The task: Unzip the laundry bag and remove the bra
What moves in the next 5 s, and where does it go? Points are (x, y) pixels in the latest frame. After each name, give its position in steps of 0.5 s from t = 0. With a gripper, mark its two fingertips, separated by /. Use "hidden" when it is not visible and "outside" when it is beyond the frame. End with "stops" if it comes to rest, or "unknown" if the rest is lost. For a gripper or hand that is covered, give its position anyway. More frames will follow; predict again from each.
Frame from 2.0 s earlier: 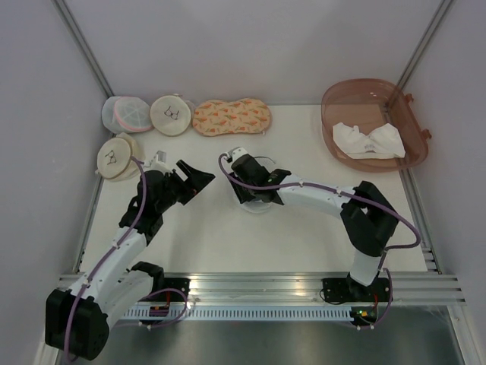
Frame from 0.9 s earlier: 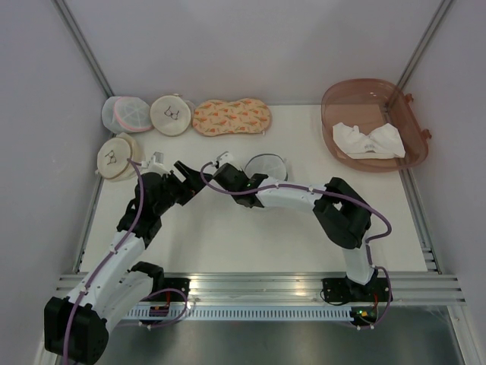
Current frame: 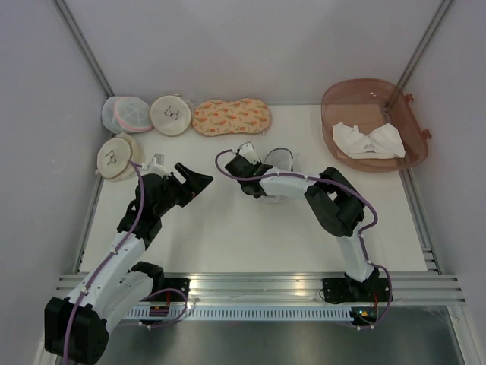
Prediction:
white mesh laundry bag with grey zipper: (278, 176) (284, 175) (282, 176) (279, 177) (270, 173) (261, 169) (258, 175) (244, 209) (231, 211) (226, 211) (226, 211)
robot's left gripper: (199, 188)/(211, 177) (200, 189)/(212, 177) (210, 184)/(222, 173) (226, 158)/(237, 148) (247, 145)/(255, 137) (261, 155)/(269, 148) (261, 161)/(261, 161) (240, 198)/(240, 198) (217, 198)/(217, 198) stops
robot's right gripper: (265, 178)/(265, 178) (266, 178)/(266, 178) (275, 174)/(283, 172) (301, 169)/(301, 169) (301, 185)/(301, 185) (292, 182)/(292, 182) (289, 180)/(289, 180) (271, 170)/(271, 170) (245, 162)/(254, 160) (218, 175)/(227, 173) (213, 186)/(222, 184)

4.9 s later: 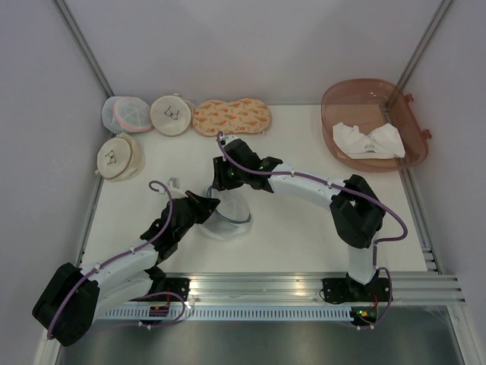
white mesh laundry bag with grey zipper: (226, 211) (226, 211) (228, 212) (229, 211) (235, 210) (248, 205) (255, 205) (256, 205) (254, 207) stops
black bra: hidden hidden hidden hidden (235, 208) (247, 204) (246, 201) (243, 201) (242, 202) (243, 199) (270, 167)
robot's left gripper: (218, 200)/(218, 200) (218, 200)/(218, 200) (211, 206)/(222, 195) (199, 196)/(211, 184) (213, 195)/(226, 186) (233, 189)/(233, 189) (227, 183)/(227, 183) stops
robot's right gripper: (214, 186)/(222, 184) (211, 190)/(214, 189) (216, 188)/(216, 188) (227, 186)/(227, 186) (242, 175)/(242, 175) (265, 162)/(265, 162) (305, 168)/(325, 169) (259, 187)/(274, 182) (246, 200)/(256, 196) (246, 203)/(246, 203) (277, 159)/(277, 159)

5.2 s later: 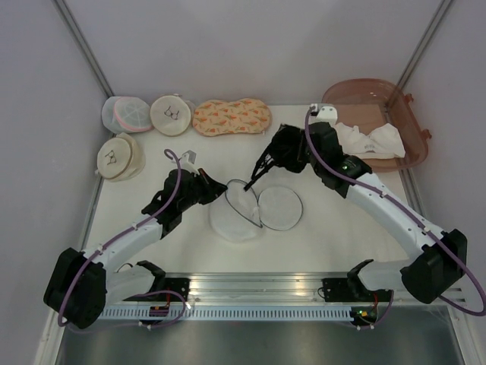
white mesh laundry bag with grey zipper: (253, 210) (253, 210) (252, 210) (250, 209) (249, 209) (249, 210) (250, 200) (251, 185) (244, 193) (246, 198) (244, 209)
black bra: (285, 150) (355, 114) (377, 140) (384, 141) stops
robot's left gripper: (226, 187)/(226, 187) (223, 187)/(223, 187) (222, 186)/(222, 186) (219, 185)/(219, 185) (217, 187)/(217, 187) (218, 190)/(218, 190) (223, 196)/(223, 196) (232, 187)/(232, 187) (234, 182)/(238, 177) (212, 185)/(224, 172) (205, 186)/(218, 175)
robot's right gripper: (304, 145)/(304, 145) (378, 112)/(378, 112) (368, 116)/(386, 128) (288, 141)/(309, 143) (290, 204)/(303, 207) (286, 220)/(297, 223) (291, 202)/(291, 202) (258, 159)/(258, 159) (249, 195)/(249, 195) (245, 199)/(245, 199) (238, 213)/(256, 190)

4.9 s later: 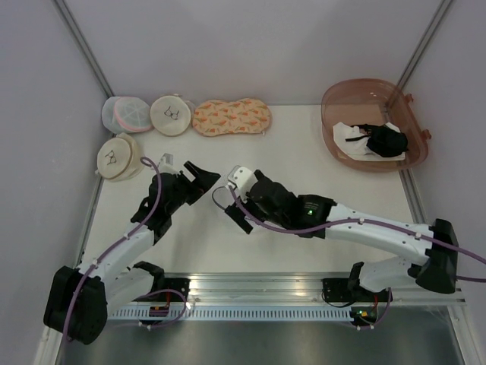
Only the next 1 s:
robot's left gripper: (205, 186)/(218, 175) (202, 182)/(216, 179) (210, 188)/(222, 196)
robot's right gripper: (236, 215)/(254, 192) (271, 178)/(298, 169) (277, 181)/(304, 174)

